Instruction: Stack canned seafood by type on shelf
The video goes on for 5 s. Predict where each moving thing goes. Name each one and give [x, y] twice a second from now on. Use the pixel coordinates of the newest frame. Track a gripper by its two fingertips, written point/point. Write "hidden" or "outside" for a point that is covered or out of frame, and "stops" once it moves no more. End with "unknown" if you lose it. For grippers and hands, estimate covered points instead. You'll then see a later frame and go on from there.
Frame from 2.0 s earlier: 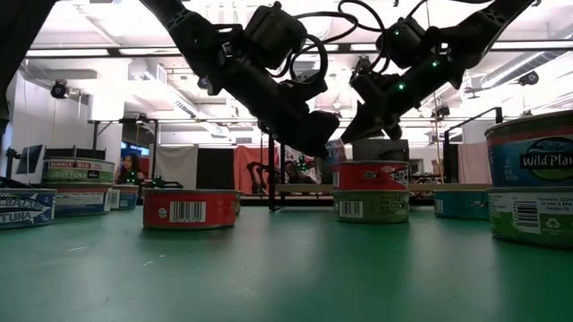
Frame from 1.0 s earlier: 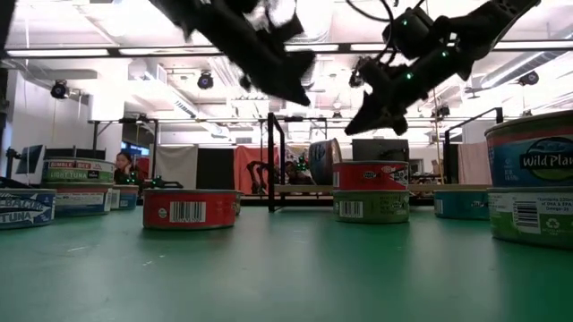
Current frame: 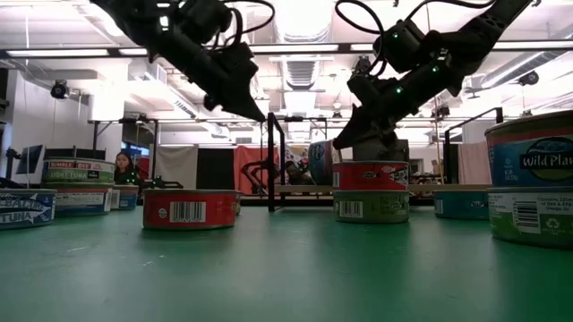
blue and pink seafood can: [325, 162] [325, 162] [317, 162] [310, 164] stops
robot's left gripper: [264, 121]/[264, 121] [274, 136]/[274, 136] [277, 134]/[277, 134] [276, 135]/[276, 135] [264, 142]/[264, 142] [274, 147]/[275, 147] [284, 163]/[284, 163] [290, 162]/[290, 162] [289, 176]/[289, 176] [296, 166]/[296, 166] [290, 174]/[290, 174]
robot's right gripper: [334, 146]/[334, 146] [332, 150]/[332, 150] [318, 138]/[318, 138] [314, 146]/[314, 146] [318, 143]/[318, 143] [320, 150]/[320, 150] [320, 157]/[320, 157] [315, 150]/[315, 150] [310, 145]/[310, 145] [308, 143]/[308, 143] [306, 142]/[306, 142]

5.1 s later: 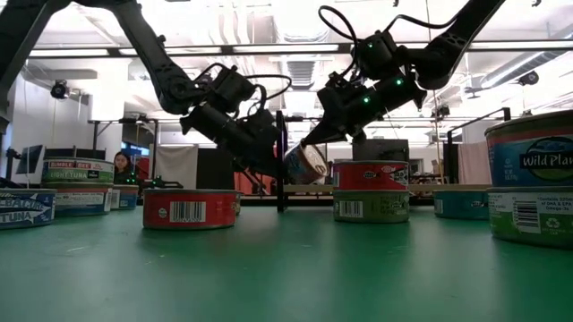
blue and pink seafood can: [306, 164] [303, 166] [294, 174] [296, 174] [297, 174] [300, 174] [302, 174] [304, 174] [304, 174] [309, 174] [314, 174]
black-framed wooden shelf: [393, 170] [393, 170] [381, 170] [383, 170] [383, 170] [387, 170] [390, 170] stops
robot's left gripper: [287, 177]/[287, 177] [287, 179]/[289, 178] [270, 182]/[273, 181] [265, 157]/[268, 156] [248, 157]/[251, 155] [235, 155]/[238, 154] [236, 97]/[239, 94] [227, 71]/[230, 69] [220, 76]/[223, 75] stops
robot's right gripper: [306, 142]/[306, 142] [305, 154]/[305, 154] [318, 141]/[318, 141] [359, 141]/[359, 141] [410, 160]/[410, 160] [460, 181]/[460, 181] [409, 123]/[409, 123] [332, 115]/[332, 115] [307, 160]/[307, 160] [330, 161]/[330, 161] [319, 164]/[319, 164]

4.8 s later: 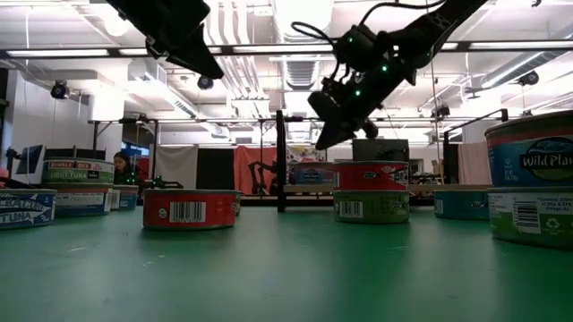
red tuna can: [189, 209] [189, 209] [189, 209] [189, 209] [189, 209] [189, 209] [189, 209] [191, 209] [196, 209] [190, 210] [175, 208]
robot's left gripper: [219, 76]/[222, 76] [219, 76]/[222, 76] [218, 77]/[221, 77] [218, 78]/[221, 77] [217, 79]/[220, 78] [198, 108]/[198, 105] [163, 108]/[159, 101] [165, 177]/[164, 177] [167, 194]/[167, 194] [155, 187]/[155, 187] [139, 192]/[139, 192]
robot's right gripper: [317, 151]/[317, 151] [327, 167]/[327, 167] [357, 166]/[357, 166] [377, 161]/[377, 161] [371, 128]/[371, 128] [386, 92]/[386, 92] [388, 97]/[388, 97] [392, 78]/[392, 78] [385, 75]/[385, 76] [331, 52]/[334, 65] [286, 78]/[296, 92]

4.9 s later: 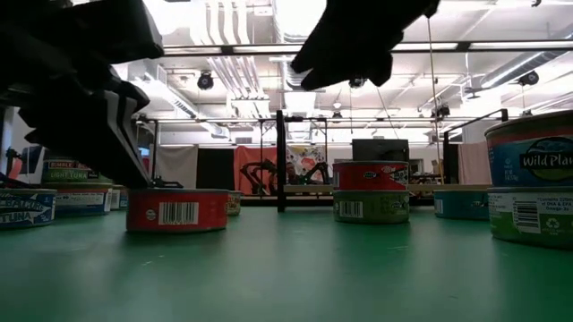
red tuna can: [177, 211] [164, 194] [156, 189] [153, 177] [168, 177] [161, 177] [129, 173] [112, 170] [156, 174] [180, 175] [176, 175]
robot's left gripper: [142, 188]/[142, 188] [120, 195]/[120, 195] [121, 196]/[121, 196] [119, 222]/[119, 222] [142, 202]/[142, 202] [166, 179]/[166, 179] [127, 147]/[127, 147] [93, 109]/[93, 109] [154, 145]/[154, 145] [167, 140]/[167, 140] [184, 132]/[184, 132]
robot's right gripper: [293, 72]/[302, 87] [269, 94]/[282, 108] [250, 109]/[265, 126] [243, 97]/[257, 115] [245, 85]/[261, 107] [254, 94]/[270, 120] [268, 90]/[260, 95] [241, 97]/[230, 102] [239, 95]/[242, 116] [320, 115]/[299, 123] [261, 115]/[233, 110]

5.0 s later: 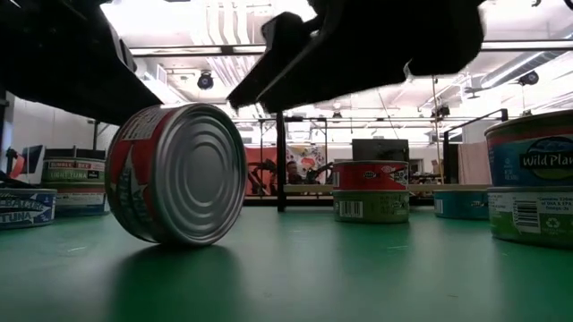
red tuna can: [176, 175] [174, 170] [159, 169] [195, 173] [246, 119] [300, 51] [334, 51] [353, 48] [359, 44] [354, 35] [361, 53]
robot's left gripper: [184, 132]/[184, 132] [195, 114]/[195, 114] [191, 122]/[191, 122] [191, 110]/[191, 110] [195, 75]/[195, 75] [200, 45]/[200, 45] [269, 21]/[269, 21] [295, 10]/[295, 10] [276, 1]/[276, 1] [310, 16]/[311, 16] [341, 28]/[348, 28]
robot's right gripper: [261, 115]/[233, 110] [219, 150]/[196, 142] [214, 171]/[198, 162] [240, 176]/[225, 169] [290, 116]/[274, 111] [335, 56]/[321, 53] [357, 57]/[351, 51] [376, 50]/[372, 41] [374, 63]/[373, 53] [368, 49]/[366, 42] [376, 64]/[372, 58]

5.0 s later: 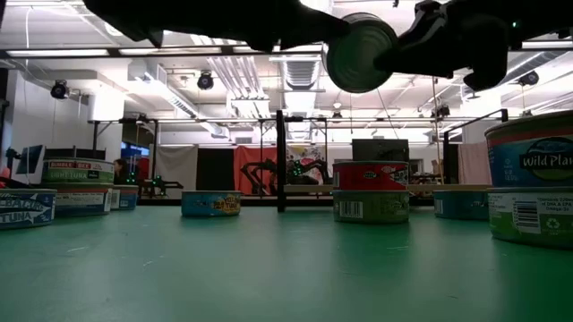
red tuna can: [361, 53] [363, 50] [360, 55] [344, 81] [328, 103] [330, 121] [333, 139] [330, 150] [328, 159] [327, 162] [326, 166]
robot's left gripper: [341, 28]/[348, 28] [357, 35]/[362, 35] [356, 38]/[361, 38] [340, 67]/[345, 69] [330, 90]/[335, 95] [336, 119]/[340, 127] [337, 134]/[340, 143] [338, 140]/[341, 148] [335, 152]/[338, 161] [333, 152]/[336, 161] [336, 149]/[342, 163]
robot's right gripper: [376, 64]/[372, 58] [378, 62]/[373, 56] [379, 62]/[373, 58] [395, 51]/[386, 60] [408, 56]/[401, 68] [409, 63]/[403, 71] stops

